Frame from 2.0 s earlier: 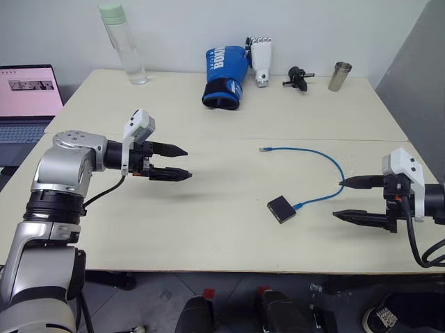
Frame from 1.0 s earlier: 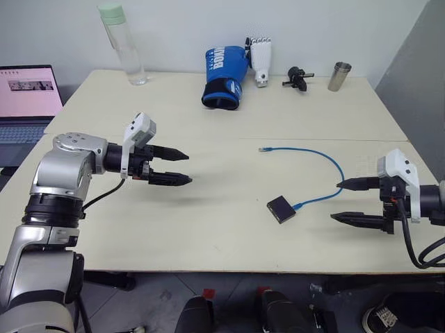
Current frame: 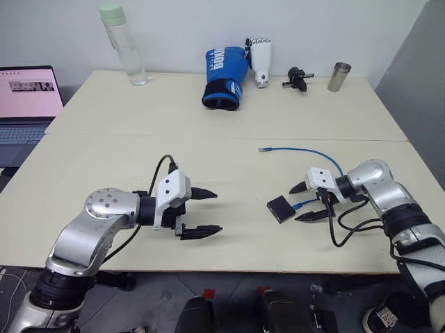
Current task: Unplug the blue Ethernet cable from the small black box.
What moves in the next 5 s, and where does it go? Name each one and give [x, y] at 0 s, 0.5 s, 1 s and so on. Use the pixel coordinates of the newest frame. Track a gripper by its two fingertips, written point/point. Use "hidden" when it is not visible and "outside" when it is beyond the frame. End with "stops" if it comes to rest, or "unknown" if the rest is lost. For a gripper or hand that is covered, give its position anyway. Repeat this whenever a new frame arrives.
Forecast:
small black box: [282, 210] [281, 203] [280, 173] [268, 135] [256, 129] [251, 129] [251, 128] [249, 132] [249, 137] stops
blue Ethernet cable: [311, 173] [312, 172] [311, 164] [307, 152] [301, 148] [299, 147] [299, 147] [294, 149] [291, 152] stops
left gripper: [218, 196]/[223, 228] [215, 190]/[221, 222] [216, 166]/[226, 193] [232, 135]/[243, 152] [245, 120]/[256, 136] [249, 123]/[256, 134] [251, 128]/[254, 134] [249, 132]/[252, 139] [248, 136]/[252, 144] stops
right gripper: [289, 192]/[294, 219] [294, 200]/[296, 209] [295, 177]/[296, 182] [283, 139]/[283, 145] [272, 132]/[271, 139] [268, 131]/[267, 138] [269, 131]/[266, 142] [271, 134]/[263, 154] [269, 130]/[265, 150] [266, 132]/[261, 152] [268, 137]/[265, 148]

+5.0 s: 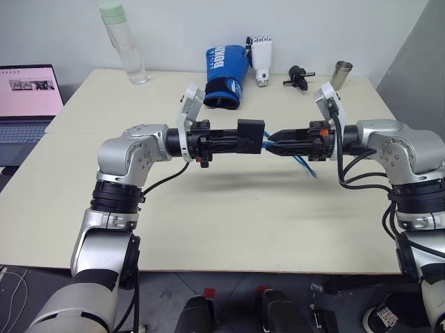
small black box: [250, 137] [250, 136] [251, 137] [252, 136] [253, 135] [253, 135] [254, 135] [249, 138] [244, 141] [244, 141] [211, 123]
blue Ethernet cable: [291, 153] [288, 155] [290, 155] [290, 154] [291, 153] [291, 153] [294, 155] [302, 162] [296, 180] [300, 187] [303, 189]
left gripper: [250, 136]/[253, 144] [249, 135]/[252, 143] [250, 136]/[254, 144] [251, 135]/[254, 143] [252, 134]/[256, 142] [252, 134]/[256, 142] [253, 135]/[257, 142] [249, 138]/[252, 145] [243, 140]/[248, 148] [243, 140]/[248, 148] [212, 123]/[216, 129]
right gripper: [268, 137]/[265, 148] [268, 140]/[265, 148] [268, 139]/[266, 147] [268, 139]/[266, 148] [269, 139]/[264, 150] [268, 138]/[264, 147] [274, 141]/[270, 148] [290, 154]/[288, 160] [288, 192]/[286, 197] [292, 191]/[285, 210] [288, 124]/[280, 141]

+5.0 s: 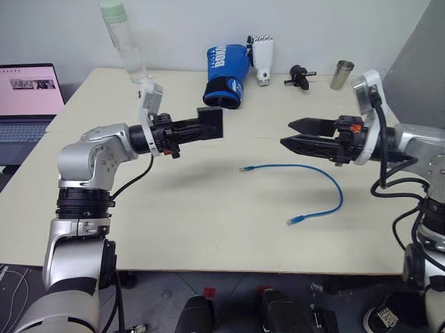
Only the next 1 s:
small black box: [211, 123] [183, 141] [175, 148]
left gripper: [212, 123]/[216, 129] [181, 139]/[188, 145] [171, 147]/[182, 153]
right gripper: [288, 124]/[280, 141] [272, 136]/[257, 159] [270, 145]/[254, 170]

